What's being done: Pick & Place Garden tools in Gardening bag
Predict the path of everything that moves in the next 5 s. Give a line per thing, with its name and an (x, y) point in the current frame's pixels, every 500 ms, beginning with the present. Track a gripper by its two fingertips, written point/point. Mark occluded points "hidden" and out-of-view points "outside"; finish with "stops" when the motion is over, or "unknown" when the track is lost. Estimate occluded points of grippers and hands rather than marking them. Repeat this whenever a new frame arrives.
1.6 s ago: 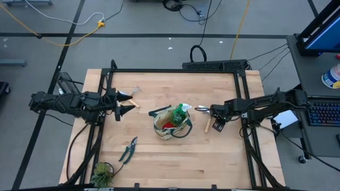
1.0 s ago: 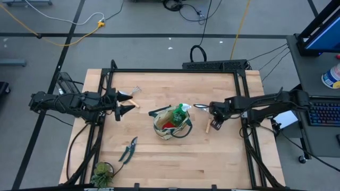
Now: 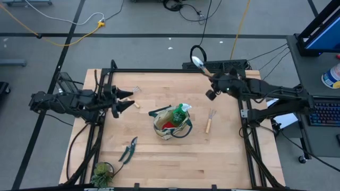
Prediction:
narrow trowel with wooden handle: (203, 67) (199, 61) (194, 58) (185, 70) (177, 81) (172, 92) (170, 98) (168, 102) (168, 103) (169, 102) (169, 100)
robot's left gripper: (134, 93)/(135, 101) (139, 92)/(141, 97) (144, 89)/(143, 92) (144, 85)/(142, 88) (153, 81)/(152, 83) (164, 82)/(166, 84) (175, 92)/(177, 93) (177, 97)/(180, 98) (176, 97)/(178, 98) (177, 97)/(177, 98) (173, 99)/(174, 100)
robot's right gripper: (209, 78)/(211, 76) (205, 58)/(207, 56) (203, 55)/(204, 53) (196, 59)/(197, 57) (185, 68)/(185, 67) (179, 78)/(178, 78) (178, 81)/(177, 81) (174, 86)/(174, 86) (174, 88)/(173, 88) (174, 88)/(173, 88) (179, 82)/(178, 80)

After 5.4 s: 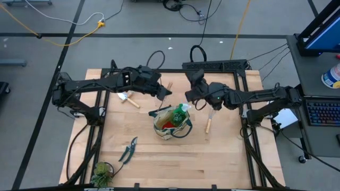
narrow trowel with wooden handle: (165, 96) (164, 88) (166, 94) (167, 103) (171, 111) (171, 117) (171, 118) hidden hidden (174, 127) (175, 128)
robot's left gripper: (170, 91)/(171, 92) (168, 78)/(169, 79) (172, 87)/(173, 89) (168, 94)/(170, 96) (176, 103)/(178, 105) (176, 106)/(178, 108) (172, 108)/(174, 109) (172, 111)/(174, 113) (173, 115)/(175, 117) (172, 117)/(176, 120) (172, 118)/(176, 121)
robot's right gripper: (186, 73)/(186, 71) (199, 63)/(201, 60) (208, 65)/(210, 62) (209, 78)/(211, 74) (206, 93)/(206, 89) (206, 95)/(206, 91) stops

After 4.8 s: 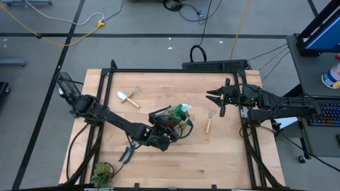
robot's left gripper: (172, 118)/(176, 121) (171, 115)/(175, 119) (163, 102)/(167, 107) (157, 96)/(162, 101) (148, 94)/(152, 99) (140, 95)/(141, 100) (139, 96)/(139, 102) (138, 96)/(138, 101) (135, 102)/(134, 107) (134, 105)/(133, 109) (136, 102)/(135, 107)

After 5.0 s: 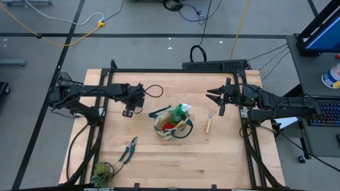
wide shovel with wooden handle: hidden hidden hidden hidden (128, 98) (133, 85) (138, 73) (139, 63) (135, 56) (141, 57) (155, 73)
robot's left gripper: (136, 102)/(135, 107) (138, 102)/(137, 107) (138, 103)/(136, 108) (138, 105)/(136, 109) (137, 106)/(137, 108) (137, 93)/(136, 95) (139, 63)/(140, 65) (137, 39)/(139, 41) (129, 35)/(131, 35) (131, 39)/(133, 39) (151, 58)/(153, 59)

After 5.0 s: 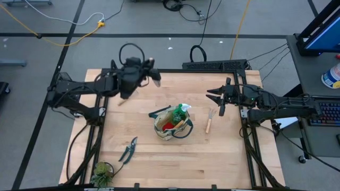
wide shovel with wooden handle: (155, 73) (159, 90) (165, 107) (168, 113) (168, 114) stops
robot's left gripper: (151, 58)/(153, 59) (157, 75)/(159, 75) (164, 93)/(166, 94) (169, 100)/(171, 101) (169, 103)/(171, 104) (171, 106)/(173, 107) (173, 107)/(175, 109) (171, 106)/(176, 109) (170, 106)/(178, 111) (157, 91)/(165, 95) (138, 89)/(145, 92)

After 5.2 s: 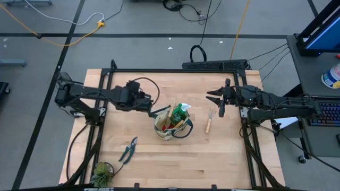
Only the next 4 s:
small rake with wooden handle: hidden (128, 97) (128, 97) (128, 97) (128, 97) (128, 97) (128, 97) (129, 96) (130, 89)
robot's left gripper: (131, 88)/(139, 91) (121, 92)/(129, 94) (116, 98)/(123, 100) (116, 94)/(122, 98) (118, 96)/(124, 99) (117, 101)/(123, 105) (120, 104)/(123, 106) (123, 105)/(125, 106) (130, 97)/(132, 97)

